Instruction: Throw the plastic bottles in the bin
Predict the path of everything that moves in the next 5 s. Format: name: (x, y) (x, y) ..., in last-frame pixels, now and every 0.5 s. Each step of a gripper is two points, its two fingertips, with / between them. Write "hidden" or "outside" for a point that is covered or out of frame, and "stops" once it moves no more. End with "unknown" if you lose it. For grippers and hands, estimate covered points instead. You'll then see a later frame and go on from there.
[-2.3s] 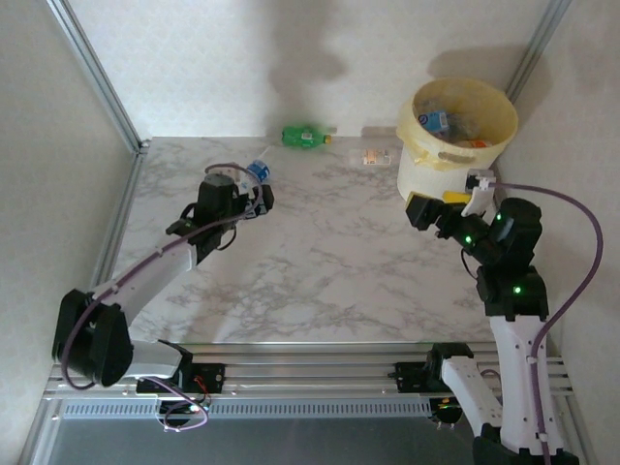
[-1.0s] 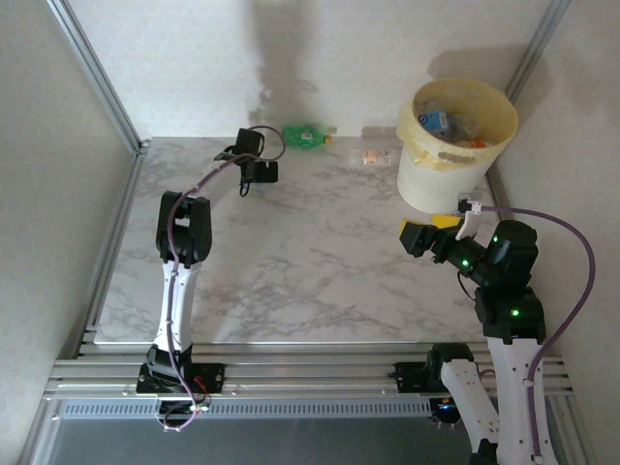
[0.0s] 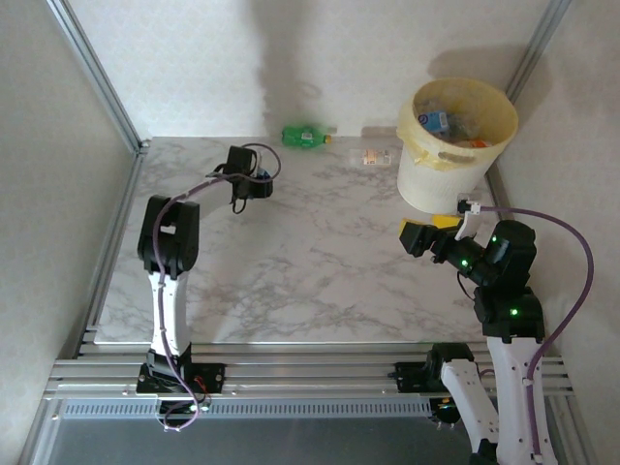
clear bottle with blue label: (264, 171) (315, 189) (354, 210) (373, 223) (379, 226) (382, 229) (395, 226) (439, 201) (481, 136) (483, 93) (469, 95)
robot's left gripper: (252, 186)/(268, 186) (299, 197)/(314, 205) (338, 222)/(351, 235) (360, 231)/(371, 246) (365, 234)/(375, 250) (365, 234)/(376, 252) (354, 229)/(374, 259) (328, 219)/(352, 248) (311, 228)/(336, 253) (299, 226)/(326, 250) (294, 228)/(322, 247)
robot's right gripper: (403, 221)/(431, 218) (403, 217)/(429, 218) (392, 216)/(410, 221) (378, 218)/(395, 221) (379, 214)/(391, 218) (380, 213)/(389, 216) (390, 213)/(402, 218) (432, 189)/(454, 190) (475, 119)/(506, 122) (487, 58)/(518, 64) (450, 107)/(492, 115)

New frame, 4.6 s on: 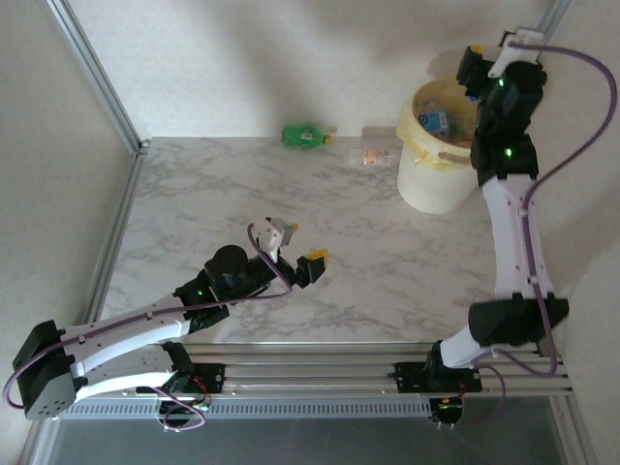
clear bottle with blue label: (481, 85) (466, 97) (455, 107) stops
robot's left gripper: (298, 226)/(325, 249) (293, 228)/(322, 246) (294, 227)/(322, 242) (290, 205)/(318, 213) (323, 167)/(349, 168) (336, 160)/(359, 159) (330, 172)/(350, 169) (297, 169)/(319, 170) (294, 177)/(317, 182) (287, 179)/(313, 184) (287, 181)/(312, 186)
robot's right gripper: (479, 50)/(517, 58) (455, 102)/(498, 111) (447, 115)/(491, 123) (438, 134)/(480, 140) (425, 164)/(463, 169) (406, 192)/(439, 199) (377, 192)/(405, 202) (353, 159)/(378, 168) (350, 147)/(372, 155) (349, 143)/(371, 149) (348, 151)/(370, 155)

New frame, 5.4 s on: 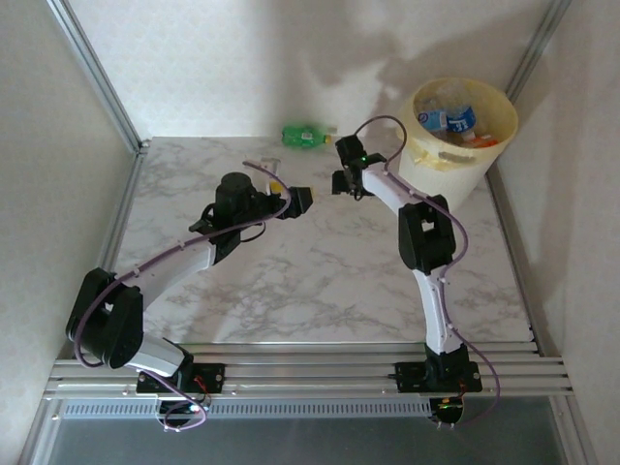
clear bottle with orange and white label: hidden (371, 170) (371, 171) (372, 175) (373, 187) (375, 208) (376, 224) (375, 229) (376, 233) (379, 232) (376, 227)
robot's left gripper: (285, 185)/(311, 190) (282, 190)/(308, 195) (277, 197)/(304, 202) (277, 198)/(304, 202) (273, 200)/(299, 205) (267, 205)/(294, 210) (267, 210)/(294, 214) (264, 214)/(291, 218) stops
robot's right gripper: (341, 187)/(363, 188) (335, 145)/(363, 148) (344, 152)/(370, 155) (344, 160)/(368, 162) (335, 201)/(362, 201) (353, 189)/(382, 195) (366, 220)/(397, 229) (362, 220)/(392, 233) (362, 225)/(391, 239) (372, 237)/(392, 245) (369, 239)/(388, 243)

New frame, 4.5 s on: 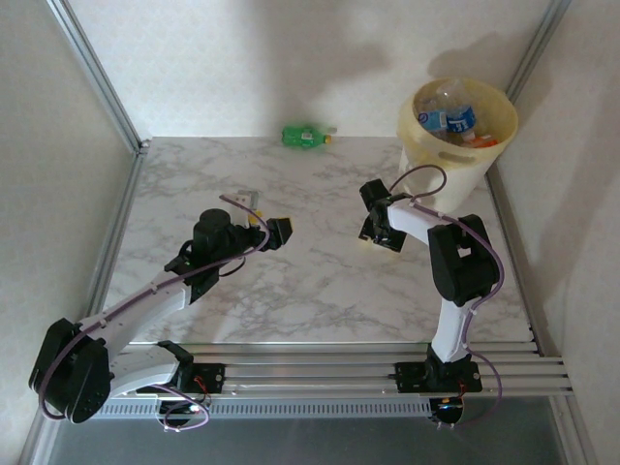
clear bottle with orange and white label: (379, 232) (376, 227) (399, 166) (448, 127) (465, 111) (469, 121) (470, 127) stops
robot's left gripper: (261, 214)/(289, 219) (261, 214)/(288, 219) (256, 212)/(282, 221) (253, 210)/(280, 218) (251, 211)/(278, 219) (256, 216)/(283, 222) (267, 204)/(296, 207) (276, 198)/(303, 203) (265, 188)/(291, 190) (267, 163)/(283, 156) (278, 150)/(293, 142)
robot's right gripper: (371, 237)/(392, 245) (369, 239)/(388, 243) (381, 188)/(404, 191) (431, 155)/(460, 158) (466, 113)/(492, 120) (457, 128)/(490, 140) (437, 158)/(472, 172) (402, 190)/(432, 201) (363, 193)/(389, 202) (350, 178)/(369, 188) (344, 165)/(360, 174)

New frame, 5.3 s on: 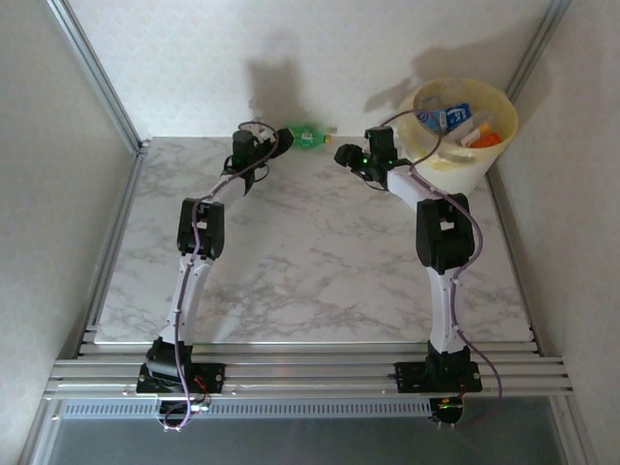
green bottle with yellow cap: (305, 137) (305, 137) (318, 136) (325, 137) (338, 141) (340, 161) (350, 159) (360, 158) (461, 121) (455, 108) (450, 115)
robot's left gripper: (278, 142)/(292, 134) (279, 139)/(293, 130) (294, 141)/(306, 134) (305, 145)/(315, 141) (333, 162)/(341, 161) (339, 181)/(345, 179) (308, 191)/(319, 199) (233, 182)/(259, 196) (231, 200)/(258, 210) stops
robot's right gripper: (338, 156)/(353, 165) (335, 149)/(345, 158) (332, 133)/(338, 143) (330, 132)/(336, 142) (328, 139)/(336, 153) (331, 161)/(337, 170) (319, 182)/(330, 189) (346, 175)/(363, 175) (440, 142)/(463, 144) (441, 115)/(475, 121) (455, 129)/(499, 141)

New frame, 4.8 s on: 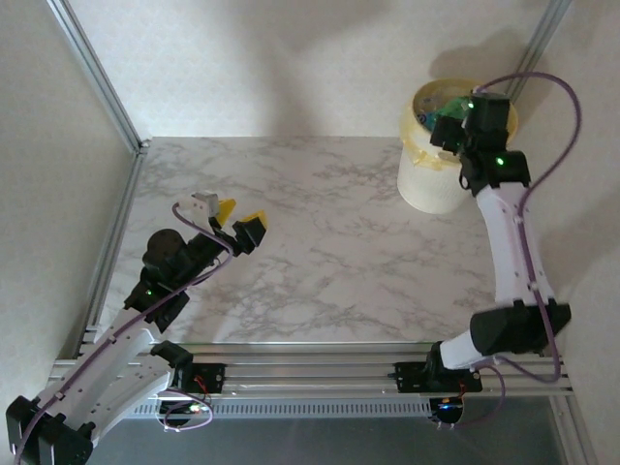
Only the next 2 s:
robot's left gripper: (235, 201)/(262, 211) (212, 205)/(243, 206) (172, 232)/(206, 220) (155, 244)/(190, 231) (167, 231)/(201, 226)
robot's right gripper: (446, 126)/(483, 134) (440, 183)/(481, 194) (420, 233)/(456, 242) (421, 233)/(456, 240) (413, 236)/(447, 239)

